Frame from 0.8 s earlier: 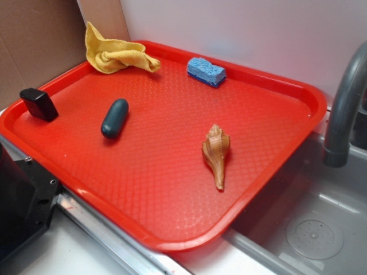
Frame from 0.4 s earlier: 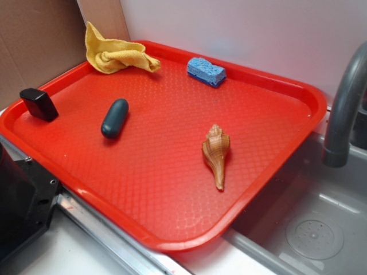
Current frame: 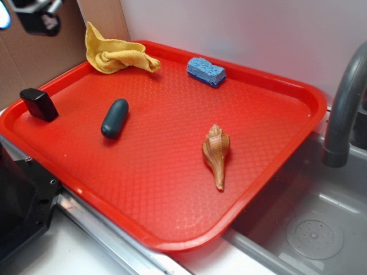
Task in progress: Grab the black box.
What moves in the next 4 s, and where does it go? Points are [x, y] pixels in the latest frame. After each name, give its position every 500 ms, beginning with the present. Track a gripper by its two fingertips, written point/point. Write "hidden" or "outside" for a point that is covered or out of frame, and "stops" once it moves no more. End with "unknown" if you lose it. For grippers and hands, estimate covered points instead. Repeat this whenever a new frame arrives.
black box: [39, 105] [39, 105] [39, 105] [39, 105] [39, 105] [39, 105] [38, 105] [37, 104] [61, 56]
robot's right gripper: [10, 32]/[49, 36] [9, 64]/[56, 59] [4, 71]/[50, 61] [4, 71]/[50, 61] [15, 88]/[57, 78] [28, 108]/[68, 98] [26, 119]/[61, 112] [31, 117]/[54, 113] [53, 76]/[79, 74]

